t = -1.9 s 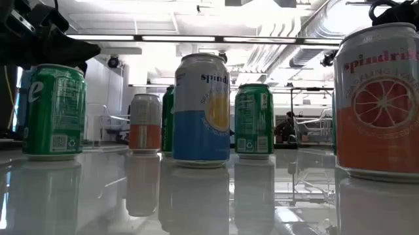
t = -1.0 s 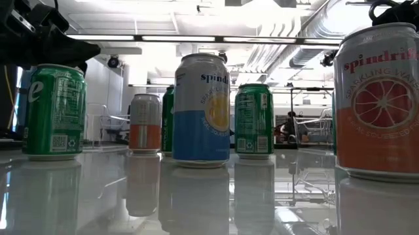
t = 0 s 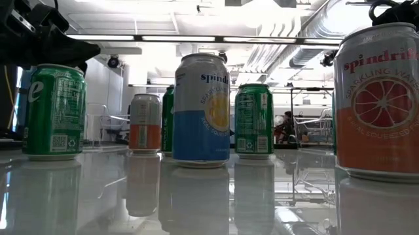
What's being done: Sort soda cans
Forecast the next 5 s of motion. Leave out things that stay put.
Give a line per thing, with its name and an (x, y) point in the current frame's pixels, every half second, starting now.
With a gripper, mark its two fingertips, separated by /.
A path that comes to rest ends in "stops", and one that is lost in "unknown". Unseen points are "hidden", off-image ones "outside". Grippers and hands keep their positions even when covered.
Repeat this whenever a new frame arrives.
orange and white Spindrift can: (145, 124) (145, 124) (145, 124) (145, 124) (148, 123) (147, 123) (145, 124) (143, 124) (145, 100) (112, 56) (105, 78)
robot's left gripper: (99, 52)/(99, 52) (119, 11)/(118, 10) (162, 55)/(162, 54) (151, 95)/(151, 94) (157, 104)/(160, 101) (152, 92)/(153, 88) (151, 103)/(147, 100) (149, 115)/(144, 114) (147, 90)/(143, 89) (108, 51)/(115, 51) (87, 89)/(99, 89)

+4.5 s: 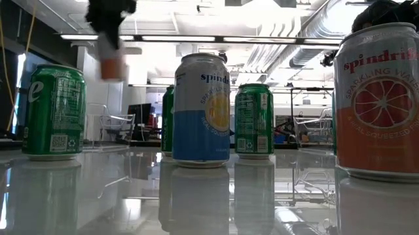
orange and white Spindrift can: (112, 56) (105, 78) (98, 100) (93, 119) (94, 121) stops
robot's left gripper: (108, 51)/(115, 51) (87, 89)/(99, 89) (85, 109)/(99, 109) (86, 110)/(102, 109) (84, 111)/(102, 108) (97, 96)/(113, 92) (137, 42)/(144, 27) (148, 49)/(153, 29) (155, 29)/(154, 12) (155, 27)/(153, 9) (154, 28)/(149, 10)
robot's right gripper: (335, 56)/(335, 56) (335, 56)/(335, 56) (335, 56)/(335, 56) (335, 56)/(335, 56) (335, 56)/(335, 56) (335, 56)/(335, 56) (335, 56)/(335, 56) (334, 51)/(334, 51) outside outside outside

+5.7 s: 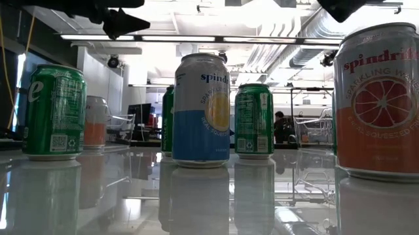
orange and white Spindrift can: (384, 103) (384, 103) (384, 104) (384, 105) (383, 106) (383, 106) (383, 106) (389, 104) (388, 104) (321, 72) (226, 0)
robot's left gripper: (150, 25)/(145, 5) (149, 22)/outside (145, 20)/outside (145, 22)/outside (145, 22)/outside (145, 23)/outside (144, 26)/(138, 3) (144, 26)/(138, 3) (144, 26)/(139, 3) (144, 27)/(140, 5) (137, 9)/outside
robot's right gripper: outside/(327, 1) (402, 13)/(336, 54) outside/(330, 39) (371, 44)/(320, 67) (382, 9)/(323, 46) (390, 60)/(337, 82) (391, 66)/(337, 85) (418, 67)/(342, 88) (394, 70)/(333, 88) (318, 25)/(290, 55) outside

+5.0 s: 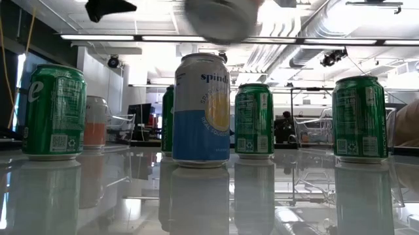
orange and white Spindrift can: (226, 0) (106, 75) (98, 105) (90, 106) (86, 90) (77, 95) (82, 103) stops
robot's left gripper: (137, 9)/outside (122, 24)/outside (103, 39)/(105, 10) (97, 42)/(99, 12) (97, 42)/(99, 12) (95, 42)/(97, 10) (95, 42)/(97, 10) (112, 28)/outside outside outside (108, 58)/(110, 36)
robot's right gripper: outside (83, 26)/(102, 50) (73, 62)/(95, 83) (65, 62)/(91, 78) (59, 38)/(80, 58) (60, 42)/(81, 66) (66, 54)/(91, 78) (54, 9)/(84, 46) (211, 28)/(216, 38) outside/(281, 15) outside/(285, 20)

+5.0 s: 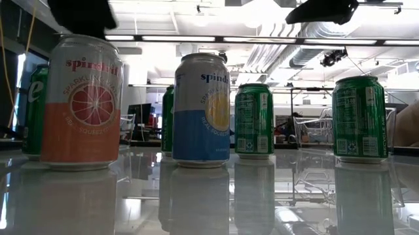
orange and white Spindrift can: (82, 103) (82, 104) (84, 102) (103, 66) (125, 24) (110, 33) (94, 51) (73, 76) hidden hidden hidden
robot's left gripper: (108, 58)/(110, 36) (92, 75)/(91, 61) (88, 98)/(93, 84) (129, 44)/(125, 13) (125, 21)/(121, 18) (114, 27)/(112, 25) (102, 40)/(101, 39) (65, 74)/(58, 72) (70, 88)/(65, 84) (68, 103)/(63, 100) (60, 113)/(53, 110)

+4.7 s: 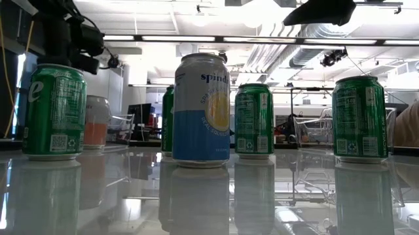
green Sprite can: (359, 119) (359, 119) (359, 119) (359, 119) (359, 119) (363, 98) (370, 61) (376, 25) hidden hidden hidden
robot's left gripper: (65, 109)/(60, 106) (60, 113)/(54, 111) (59, 106)/(53, 103) (94, 60)/(97, 54) (129, 11)/outside (159, 3)/outside (170, 4)/outside (185, 12)/outside (187, 11)/outside (188, 7)/outside (187, 10)/(192, 0)
robot's right gripper: outside/(283, 22) outside/(281, 24) outside/(281, 24) outside/(291, 3) (352, 47)/(345, 58) (350, 82)/(344, 90) (351, 101)/(345, 108) (342, 50)/(336, 62) outside outside outside

